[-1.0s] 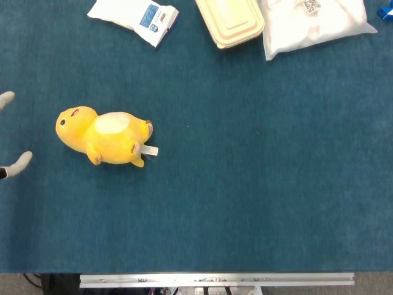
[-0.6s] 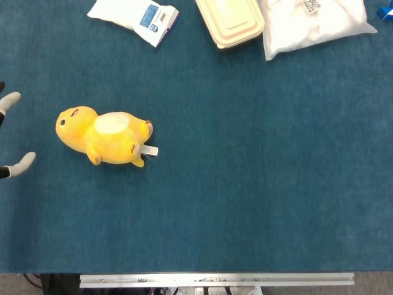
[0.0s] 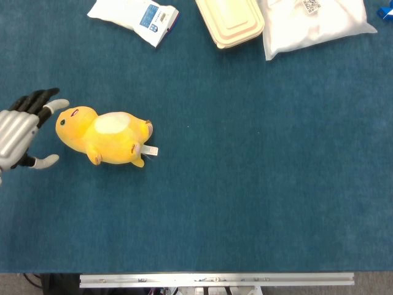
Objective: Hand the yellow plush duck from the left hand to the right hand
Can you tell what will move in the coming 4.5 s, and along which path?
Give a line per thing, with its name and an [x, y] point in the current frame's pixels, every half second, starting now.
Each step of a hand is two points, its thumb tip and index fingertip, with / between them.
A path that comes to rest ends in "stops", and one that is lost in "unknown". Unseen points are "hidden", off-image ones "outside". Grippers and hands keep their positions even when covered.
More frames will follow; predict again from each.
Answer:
yellow plush duck: [106, 135] [106, 135] [107, 136] [114, 133] [125, 127] [154, 129] [180, 132] [191, 136] [192, 137] [209, 131]
left robot hand: [56, 157]/[66, 103] [63, 149]/[80, 97] [77, 149]/[93, 109] [86, 142]/[95, 107] [98, 140]/[104, 103] [123, 146]/[130, 106] [149, 149]/[155, 108] [162, 149]/[168, 109] [162, 151]/[166, 111] [137, 141]/[141, 81]
right robot hand: outside outside outside outside [384, 140]/[388, 79] [298, 152]/[285, 92] [244, 160]/[221, 95] [218, 163]/[190, 101] [220, 157]/[184, 118] [238, 154]/[202, 112]

